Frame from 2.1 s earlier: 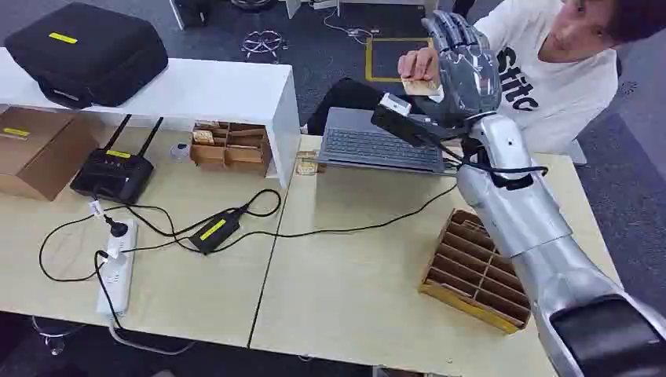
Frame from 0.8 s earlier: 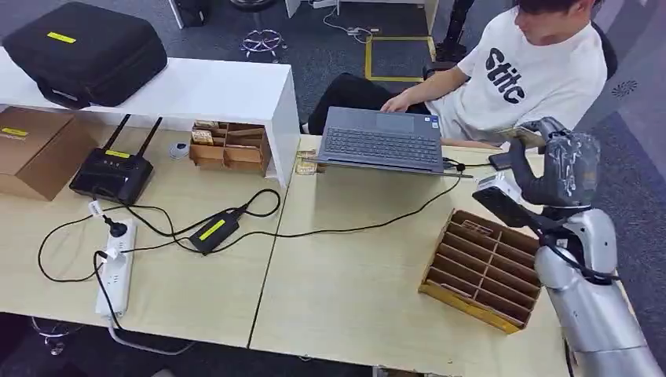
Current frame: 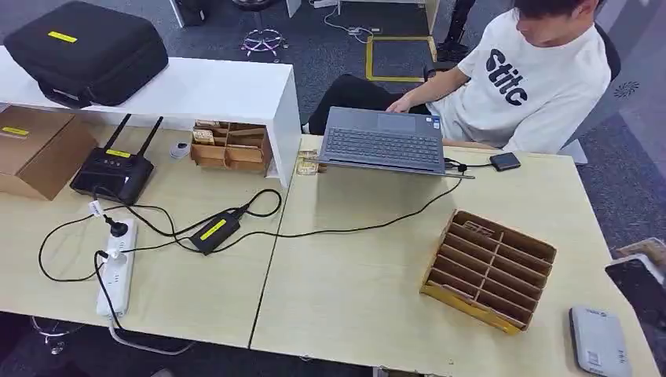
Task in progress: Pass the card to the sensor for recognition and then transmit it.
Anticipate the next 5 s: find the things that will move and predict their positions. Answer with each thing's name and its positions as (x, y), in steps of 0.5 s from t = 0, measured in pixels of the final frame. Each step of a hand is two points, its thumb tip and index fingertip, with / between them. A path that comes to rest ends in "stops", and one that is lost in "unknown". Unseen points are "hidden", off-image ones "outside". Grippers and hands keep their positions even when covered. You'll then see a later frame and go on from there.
tan printed card: (643, 252) (628, 279) (620, 304) (639, 321) (638, 324) (624, 327) (615, 301) (579, 214) (473, 103) (402, 85) (390, 100)
robot hand: (656, 261)/(661, 249) (637, 283)/(642, 274) (626, 304)/(631, 298) (645, 321)/(652, 315) (644, 323)/(652, 317) (630, 325)/(639, 320) (617, 302)/(623, 293) (575, 221)/(576, 206) (468, 111)/(471, 94) (400, 90)/(400, 73) (391, 104)/(384, 82)
human hand: (400, 111)/(391, 114) (400, 111)/(392, 114) (401, 111)/(392, 115) (401, 111)/(392, 115) (401, 111)/(392, 115) (401, 111)/(392, 115) (400, 112)/(391, 115) (397, 102)/(388, 103) (392, 75)/(384, 75) (384, 87)/(375, 94) (383, 99)/(376, 109)

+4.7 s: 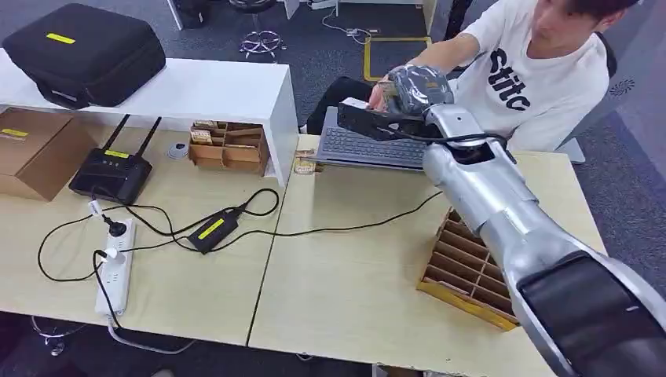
tan printed card: (390, 96) (389, 103) (375, 107) hidden hidden hidden hidden hidden hidden hidden hidden
yellow patterned card: hidden hidden (478, 229) (478, 229) (478, 229) (478, 229) (478, 229) (478, 228) (481, 225) (485, 220) (509, 202)
robot hand: (389, 100)/(385, 85) (393, 106)/(383, 80) (420, 148)/(415, 82) (449, 207)/(472, 136) (459, 242)/(482, 174) (456, 245)/(470, 180) (459, 246)/(469, 185) (470, 245)/(481, 185) (477, 238)/(483, 197) (483, 226)/(483, 213) (510, 209)/(508, 197)
human hand: (382, 98)/(373, 107) (384, 100)/(378, 110) (378, 104)/(372, 105) (385, 109)/(375, 109) (394, 110)/(385, 111) (394, 110)/(384, 111) (393, 110)/(384, 111) (393, 110)/(383, 111) (393, 110)/(383, 111) (393, 110)/(383, 111) (391, 101)/(380, 105)

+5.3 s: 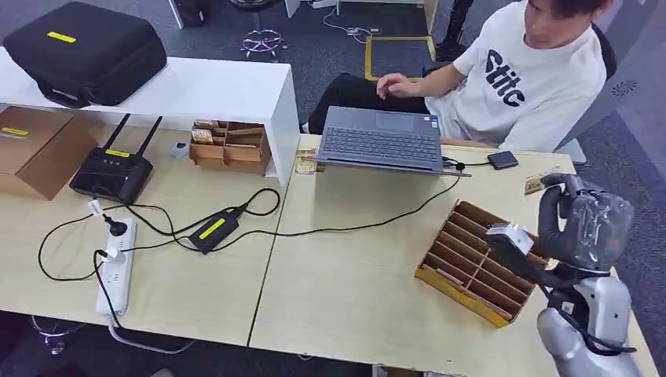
yellow patterned card: (542, 181) (595, 210) (593, 215) (581, 200) (514, 137) (397, 94) hidden (352, 102) hidden hidden hidden
robot hand: (552, 191)/(545, 179) (603, 217)/(598, 206) (605, 222)/(601, 212) (586, 212)/(586, 200) (570, 240)/(604, 177) (589, 220)/(652, 207) outside outside outside outside outside
human hand: (390, 90)/(380, 95) (524, 145)/(510, 178) (588, 193)/(582, 217) (567, 189)/(561, 201) (500, 128)/(500, 138) (395, 87)/(390, 91) (348, 100)/(341, 100) (351, 98)/(344, 101) (370, 101)/(363, 105) (396, 110)/(386, 112) (395, 111)/(385, 112)

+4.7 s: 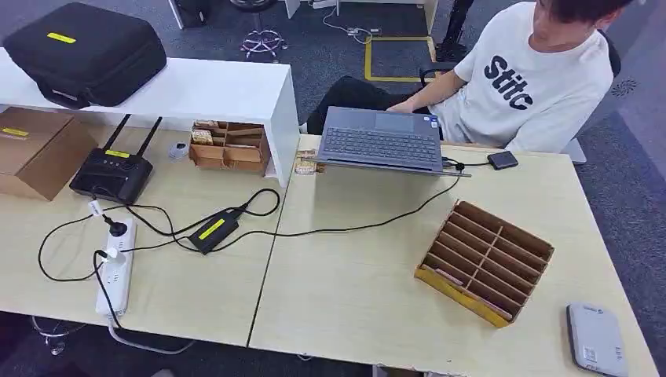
tan printed card: hidden hidden hidden hidden hidden hidden (433, 61) (491, 68) (511, 97) (509, 113) (541, 192)
yellow patterned card: hidden hidden hidden hidden hidden hidden (431, 70) (488, 83) (503, 112) (502, 131) (533, 207)
human hand: (399, 111)/(388, 114) (393, 110)/(383, 111) (394, 110)/(384, 112) (393, 110)/(382, 112) (390, 109)/(378, 111) (402, 89)/(392, 88) (437, 58)/(429, 58) (494, 63)/(488, 74) (514, 91)/(508, 104) (510, 104)/(504, 117) (539, 181)/(537, 196)

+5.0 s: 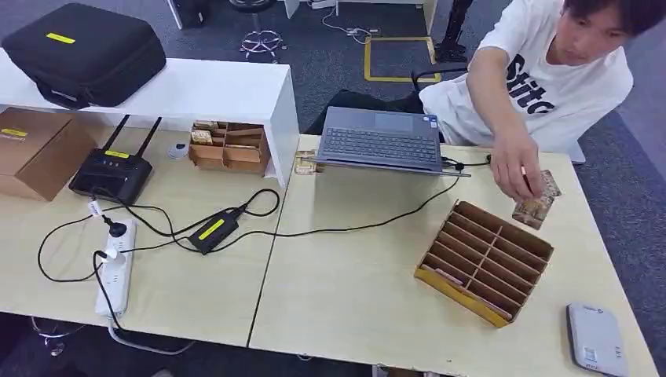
tan printed card: (541, 192) (539, 235) (532, 247) stops
yellow patterned card: (533, 207) (528, 234) (517, 235) (489, 216) (484, 218) (480, 221) stops
human hand: (539, 181)/(537, 196) (535, 225)/(538, 235) (529, 230)/(526, 248) (499, 203)/(486, 213) (493, 207)/(482, 218) (487, 211)/(478, 222) (516, 107)/(503, 110) (382, 96)/(375, 98) (407, 112)/(398, 114) stops

